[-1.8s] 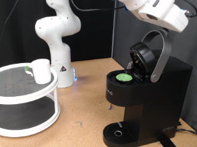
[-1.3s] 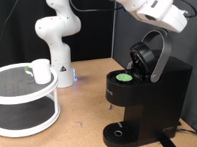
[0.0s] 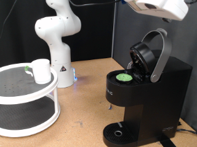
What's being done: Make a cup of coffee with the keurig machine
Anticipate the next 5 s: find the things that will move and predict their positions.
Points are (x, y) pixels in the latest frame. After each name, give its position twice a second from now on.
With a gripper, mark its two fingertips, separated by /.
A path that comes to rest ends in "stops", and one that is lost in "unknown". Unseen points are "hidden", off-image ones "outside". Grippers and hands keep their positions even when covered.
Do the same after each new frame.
coffee machine lid with silver handle: (150, 57) (151, 57) (150, 57) (147, 57) (140, 59) (137, 60) (137, 61) (135, 63) (135, 64) (133, 66) (132, 68)
robot gripper: (169, 21)/(165, 20) (172, 35)/(169, 33) (170, 34)/(167, 33) (159, 33)/(156, 32) (148, 38)/(145, 37) (140, 42)/(138, 41) (136, 42)/(133, 40) (132, 45)/(129, 43) (129, 47)/(126, 46) (125, 50)/(122, 49) (120, 55)/(117, 54)

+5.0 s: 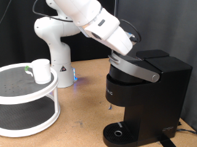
coffee machine lid with silver handle: (132, 68) (132, 71) (131, 73) stops
robot gripper: (120, 55)/(117, 54) (117, 63)/(115, 61) (115, 70)/(112, 69) (117, 65)/(114, 64) (119, 61)/(116, 59) (119, 49)/(118, 47) (119, 44)/(119, 42) (104, 38)/(105, 36) (101, 44)/(101, 42) (93, 46)/(94, 43) (90, 46)/(91, 43)

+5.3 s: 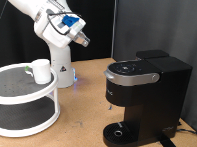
robot gripper: (86, 45)/(88, 42) (82, 42)/(84, 39) (79, 38)/(80, 36) (73, 34)/(74, 32) (60, 24)/(61, 21) (55, 25)/(56, 23) (46, 22)/(47, 20) (39, 21)/(41, 19) (28, 22)/(30, 19) (22, 27)/(24, 25) (20, 34)/(22, 31)

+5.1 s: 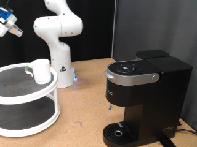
white mug with green-taped handle: (41, 71) (41, 71) (41, 71) (41, 71) (41, 71) (41, 71) (41, 71) (41, 71) (41, 71) (41, 70) (39, 64)
robot gripper: (20, 36)/(22, 33) (20, 37)/(22, 34) (21, 43)/(23, 40) (22, 52)/(24, 48) (25, 60)/(28, 53) (29, 67)/(31, 58) (30, 70)/(32, 61) (30, 72)/(33, 62) (30, 72)/(33, 64) (31, 71)/(32, 66) (29, 65)/(31, 62)

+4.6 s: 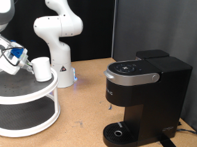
white mug with green-taped handle: (41, 69) (39, 63) (40, 54) (43, 55) (55, 62) (62, 66) (70, 71) (78, 76) (82, 77) (80, 82) (80, 92)
robot gripper: (31, 70)/(32, 66) (29, 64)/(30, 61) (29, 55)/(30, 51) (33, 56)/(34, 52) (44, 62)/(45, 58) (52, 66)/(53, 62) (59, 70)/(60, 66) (67, 75)/(68, 70) (71, 76)/(72, 72) (69, 81)/(70, 77) (69, 91)/(70, 87)

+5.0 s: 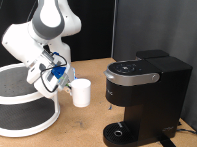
white mug with green-taped handle: (80, 92) (81, 100) (88, 107) (98, 112) (109, 115) (115, 119) (118, 122) (118, 124) stops
robot gripper: (69, 91)/(70, 87) (70, 98)/(71, 94) (77, 105)/(78, 101) (87, 110)/(88, 106) (99, 113)/(100, 110) (105, 117)/(106, 113) (108, 120)/(109, 115) (107, 123)/(110, 110) (102, 119)/(105, 103) (94, 110)/(97, 94) (87, 103)/(91, 88)

